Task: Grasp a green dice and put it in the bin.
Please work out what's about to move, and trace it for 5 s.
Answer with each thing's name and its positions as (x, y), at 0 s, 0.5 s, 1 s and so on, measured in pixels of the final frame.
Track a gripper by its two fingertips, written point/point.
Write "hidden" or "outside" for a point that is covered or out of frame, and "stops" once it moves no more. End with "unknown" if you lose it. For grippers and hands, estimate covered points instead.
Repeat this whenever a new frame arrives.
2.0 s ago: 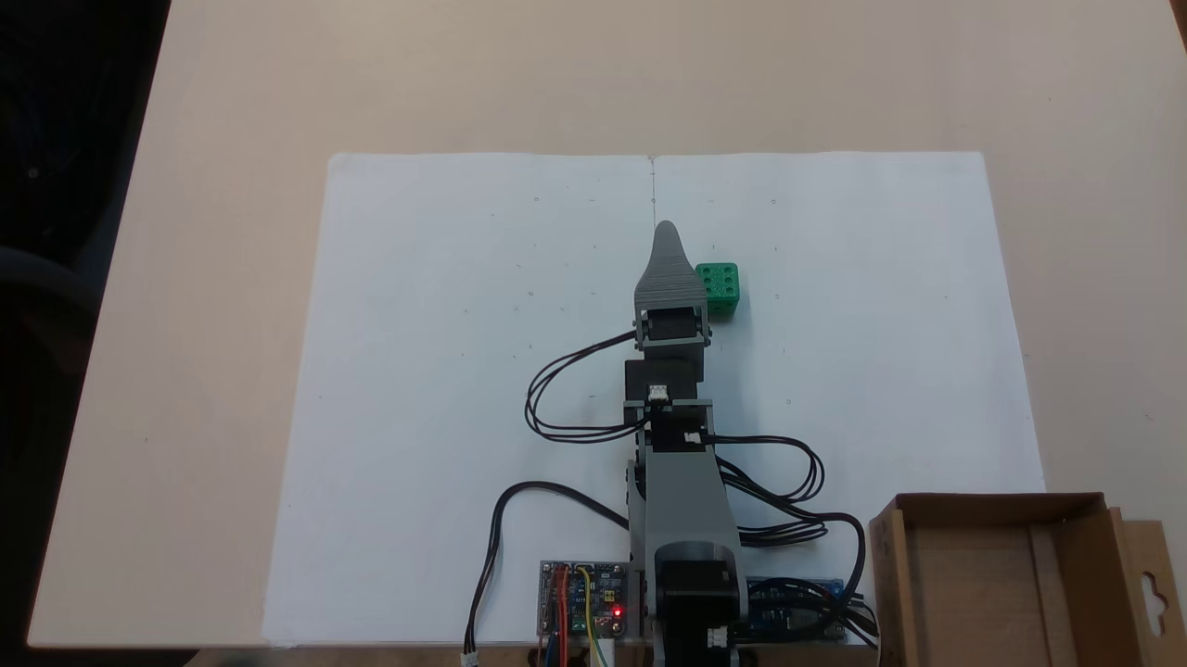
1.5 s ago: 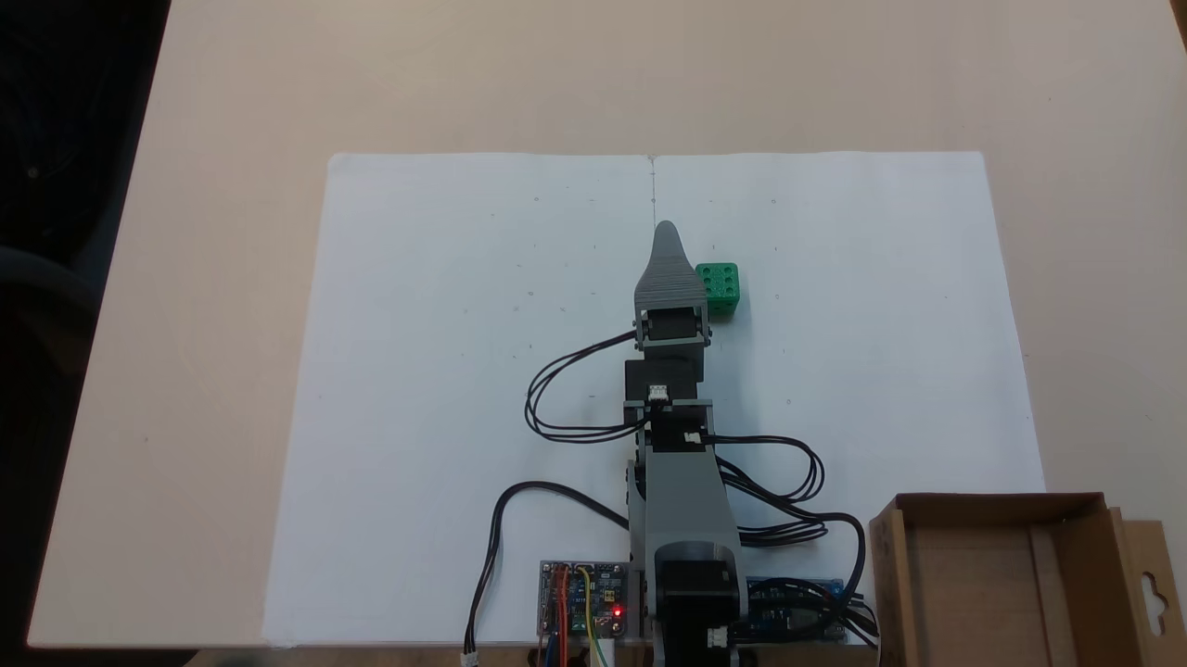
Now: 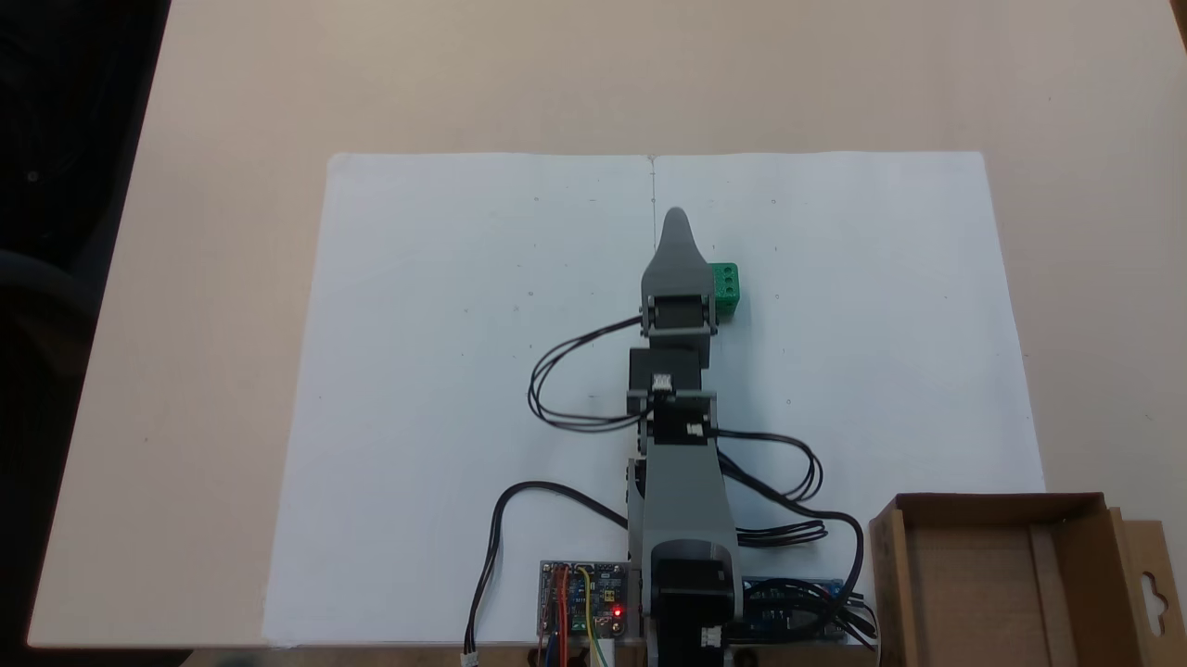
gripper: (675, 197)/(674, 229) (688, 163)/(686, 218) (694, 200)/(690, 266) (694, 204)/(694, 266) (705, 215)/(707, 273) (712, 224)/(714, 280) (718, 231)/(719, 284) (724, 232)/(722, 285) (722, 239)/(718, 291) (717, 245)/(714, 295) (716, 248)/(714, 297)

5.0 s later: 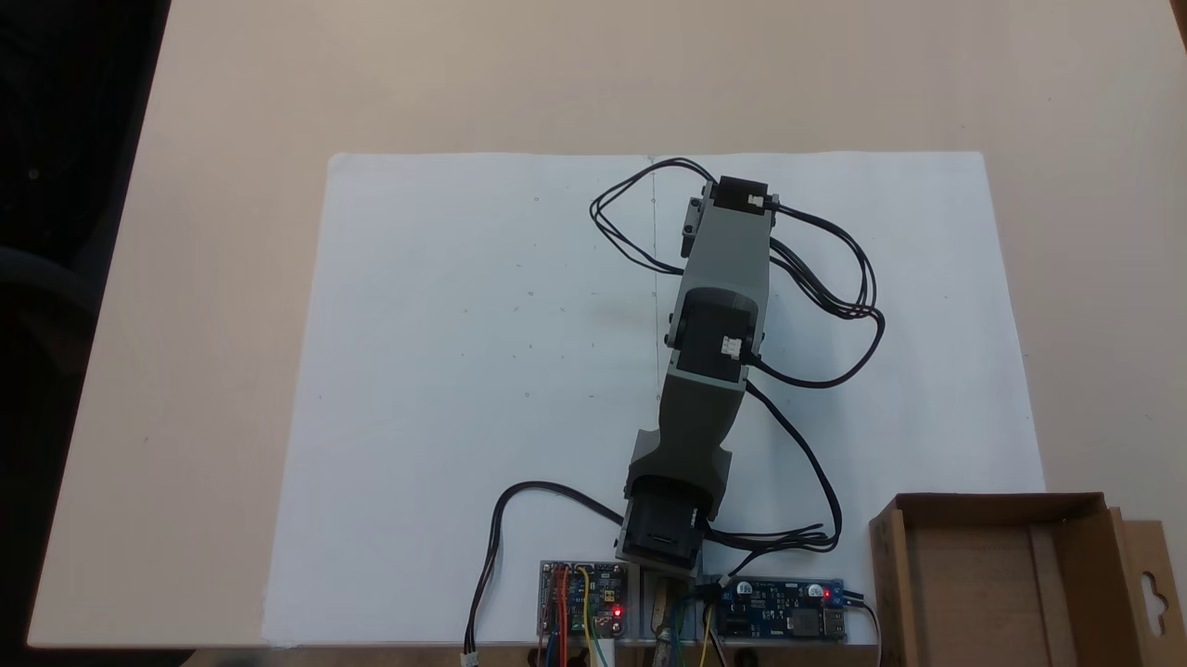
gripper: (716, 248)/(714, 297) (714, 248)/(714, 296) (720, 253)/(719, 294) (726, 257)/(726, 285) (747, 238)/(744, 267) (930, 192)/(907, 222) (1118, 347)/(1078, 365) (1109, 506)/(1062, 509) (1097, 553)/(1037, 551) (1185, 508)/(1095, 513) (1133, 136)/(1070, 191)

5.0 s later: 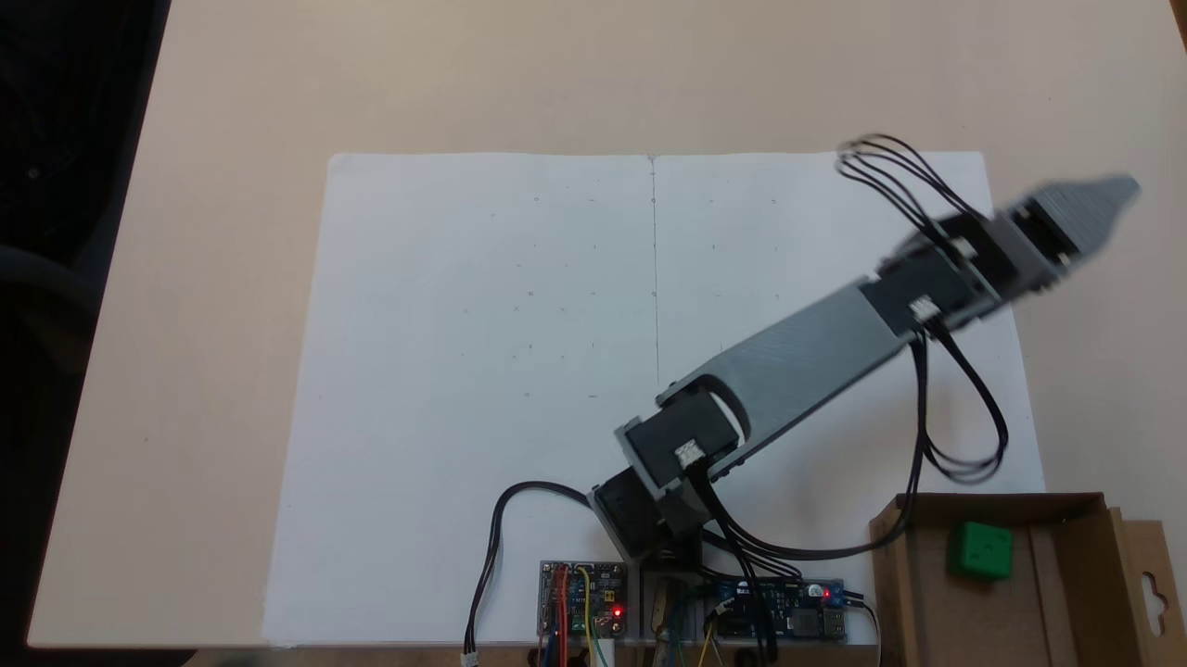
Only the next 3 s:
gripper: (1133, 136)/(1070, 191) (821, 34)/(797, 101) (716, 130)/(706, 185) (682, 197)/(676, 242) (679, 209)/(672, 238) stops

